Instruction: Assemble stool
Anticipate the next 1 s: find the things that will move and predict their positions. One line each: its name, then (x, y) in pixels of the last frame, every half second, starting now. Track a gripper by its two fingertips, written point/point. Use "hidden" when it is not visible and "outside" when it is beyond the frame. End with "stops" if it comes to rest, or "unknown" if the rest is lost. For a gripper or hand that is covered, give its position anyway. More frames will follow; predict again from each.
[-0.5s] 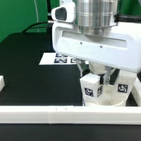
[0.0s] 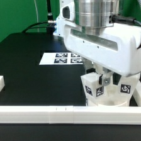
white stool with marker tags: (108, 89) (113, 89) (117, 89)
gripper: (92, 77)/(102, 83) (98, 75)/(104, 82) (102, 73)/(103, 80)

